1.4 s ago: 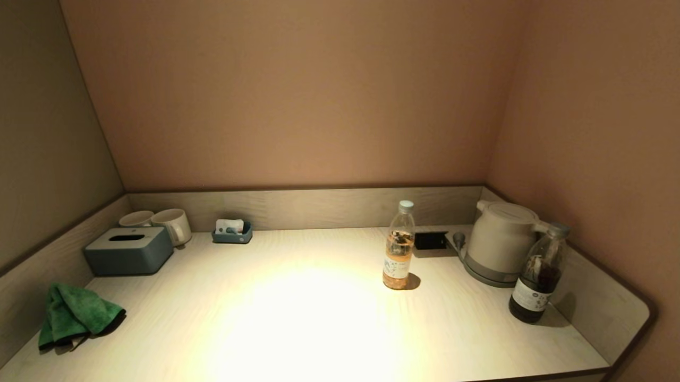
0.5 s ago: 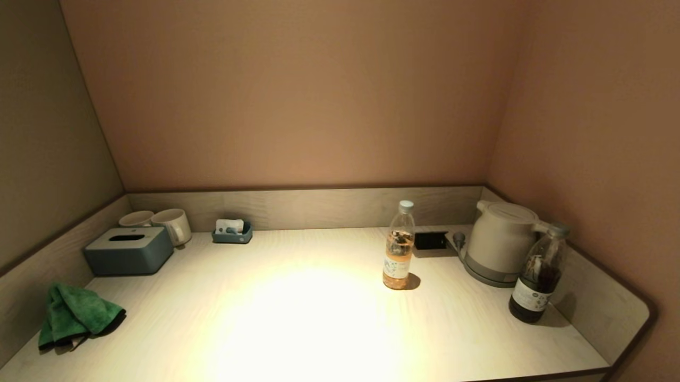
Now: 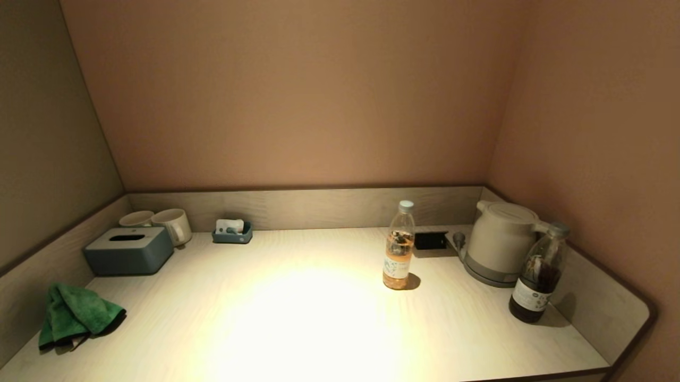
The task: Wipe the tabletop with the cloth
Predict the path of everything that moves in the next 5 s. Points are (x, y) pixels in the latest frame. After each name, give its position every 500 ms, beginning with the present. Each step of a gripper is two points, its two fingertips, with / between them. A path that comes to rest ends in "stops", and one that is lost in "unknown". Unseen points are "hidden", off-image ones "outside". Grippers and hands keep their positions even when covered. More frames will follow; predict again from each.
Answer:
robot's left gripper: outside outside (25, 274)/(27, 273) (44, 300)/(46, 299) (59, 287)/(61, 286) (48, 286)/(64, 280) (38, 294)/(81, 276) (44, 300)/(95, 279) (54, 301)/(106, 279) (68, 300)/(108, 284) (95, 290)/(99, 288)

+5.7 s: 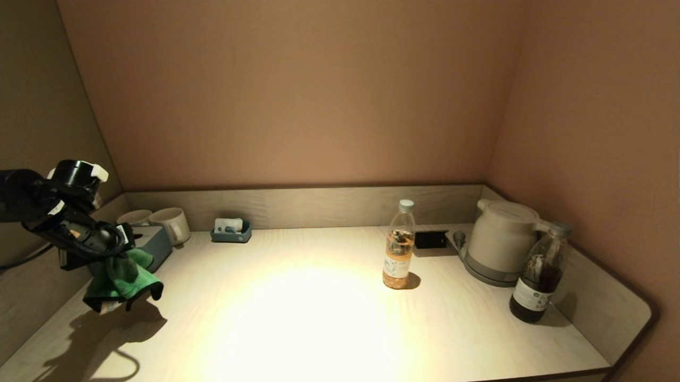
green cloth: (122, 280) (196, 229) (237, 246) (276, 267) (300, 286) (301, 296) (312, 307) (327, 324) (310, 324) (272, 293) (287, 286)
robot's left gripper: (129, 249)/(133, 247) (200, 201)/(204, 200) (272, 205)/(276, 204) (300, 236)/(303, 236) (303, 263)/(307, 264) (297, 284)/(301, 285) (315, 296)/(318, 297) (331, 311)/(334, 312) (291, 305)/(295, 306) (262, 276)/(265, 276) (282, 256)/(286, 257)

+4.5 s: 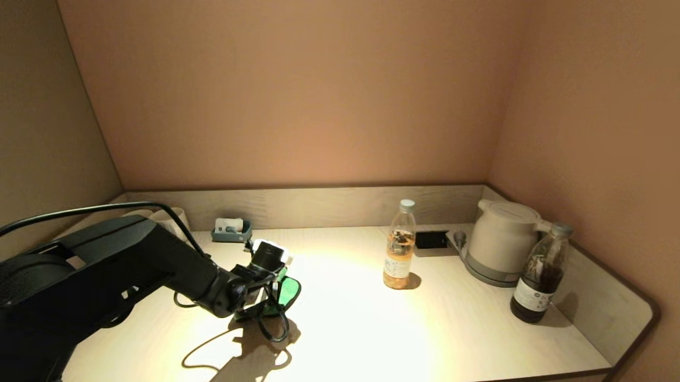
green cloth: (271, 294) (286, 286) (301, 279) (311, 276) (306, 295) (301, 311) (292, 296) (284, 281) (283, 274) (305, 289) (289, 312)
robot's left gripper: (261, 278)/(265, 278) (282, 257)/(285, 257) (307, 247)/(310, 248) (326, 253)/(329, 254) (337, 285)/(341, 286) (309, 317)/(312, 318) (244, 301)/(247, 302) (258, 246)/(261, 247) (298, 249)/(301, 250) (325, 270)/(328, 271) (303, 311)/(307, 313)

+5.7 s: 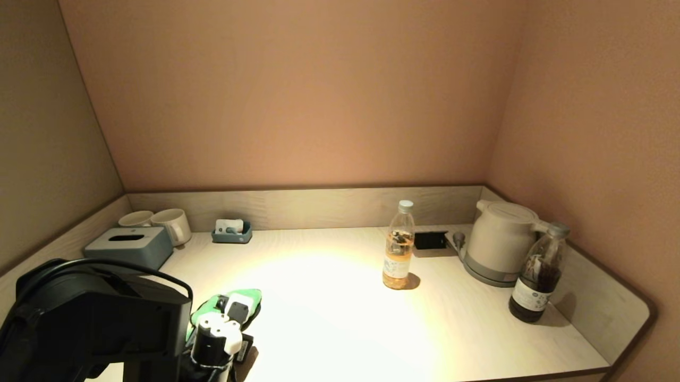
green cloth: (223, 315) (244, 291) (266, 267) (219, 249) (126, 234) (34, 218) (6, 231) (13, 259) (28, 275) (43, 281) (57, 287)
robot's left gripper: (231, 312)/(234, 313) (241, 252)/(245, 253) (270, 237)/(273, 237) (255, 196)/(259, 197) (127, 144)/(134, 143) outside outside outside (17, 249)/(22, 247) (48, 254)/(53, 253) (62, 260)/(66, 259)

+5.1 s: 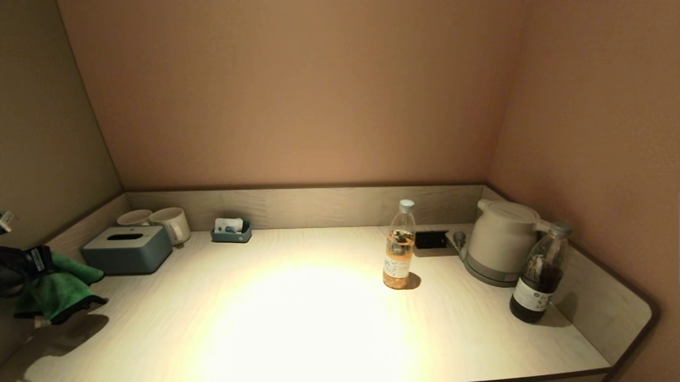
green cloth: (58, 288) (60, 286) (62, 285) (64, 287) (68, 298) (71, 309) (73, 315) stops
robot's left gripper: (62, 261)/(67, 259) (64, 262)/(68, 260) (67, 263)/(71, 261) (67, 258)/(72, 256) (56, 261)/(70, 256) (50, 266)/(88, 253) (48, 250)/(94, 237) (38, 203)/(41, 202) outside outside outside

